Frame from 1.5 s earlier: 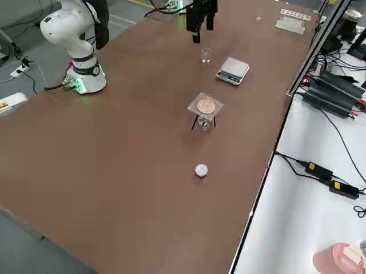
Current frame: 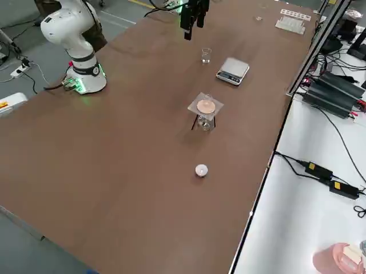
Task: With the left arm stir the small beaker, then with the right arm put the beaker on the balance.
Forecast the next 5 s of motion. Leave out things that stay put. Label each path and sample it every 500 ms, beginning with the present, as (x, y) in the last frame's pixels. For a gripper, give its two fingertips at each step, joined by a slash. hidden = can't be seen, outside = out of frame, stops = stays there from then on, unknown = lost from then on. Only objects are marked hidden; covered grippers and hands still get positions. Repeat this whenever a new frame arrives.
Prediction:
glass stirring rod: hidden hidden (234, 23) (229, 28) (220, 36) (212, 45) (209, 48) stops
robot's left gripper: outside outside (243, 9)/(242, 11) (227, 28)/(227, 27) (221, 36)/(222, 35) (212, 39)/(214, 38) (212, 41)/(214, 40) (210, 42)/(212, 41) stops

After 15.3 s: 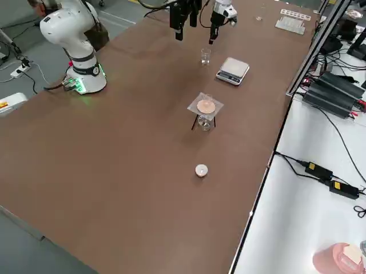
glass stirring rod: (208, 50) (208, 48) (208, 47) (208, 44) (213, 36) (217, 28) hidden hidden hidden hidden hidden
robot's left gripper: (210, 43)/(210, 42) (209, 42)/(209, 41) (210, 40)/(210, 40) (209, 36)/(209, 36) (209, 30)/(209, 29) (217, 21)/(217, 21) outside outside outside outside outside
robot's right gripper: (180, 38)/(192, 26) (180, 38)/(193, 26) (180, 38)/(193, 25) (180, 38)/(193, 25) (180, 38)/(193, 25) (181, 37)/(194, 25) (183, 33)/(195, 21) (184, 32)/(196, 20) (193, 27)/(199, 13) (204, 31)/(200, 13) (218, 40)/(212, 22)

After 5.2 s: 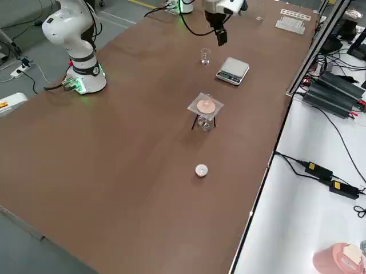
robot's right gripper: (220, 43)/(213, 26) (226, 47)/(216, 31) (226, 51)/(215, 38) (221, 51)/(209, 40) (216, 54)/(205, 44) (211, 57)/(199, 47) (207, 59)/(194, 51) (203, 62)/(191, 54) (203, 62)/(192, 54) (206, 61)/(195, 53) (207, 60)/(196, 53)

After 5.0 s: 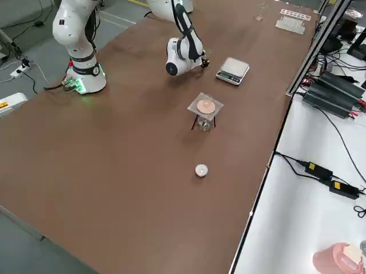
small glass beaker: (206, 56) (206, 56) (206, 56) (205, 55) (205, 55) (206, 55) (207, 55) (215, 52) (222, 49) (228, 48) (231, 53)
robot's right gripper: (207, 60)/(196, 53) (208, 60)/(197, 53) (207, 59)/(196, 52) (207, 58)/(196, 51) (209, 58)/(199, 51) (210, 57)/(201, 52) (209, 56)/(203, 51) (214, 54)/(207, 49) (224, 47)/(217, 42) (232, 49)/(225, 43) (234, 56)/(227, 50)

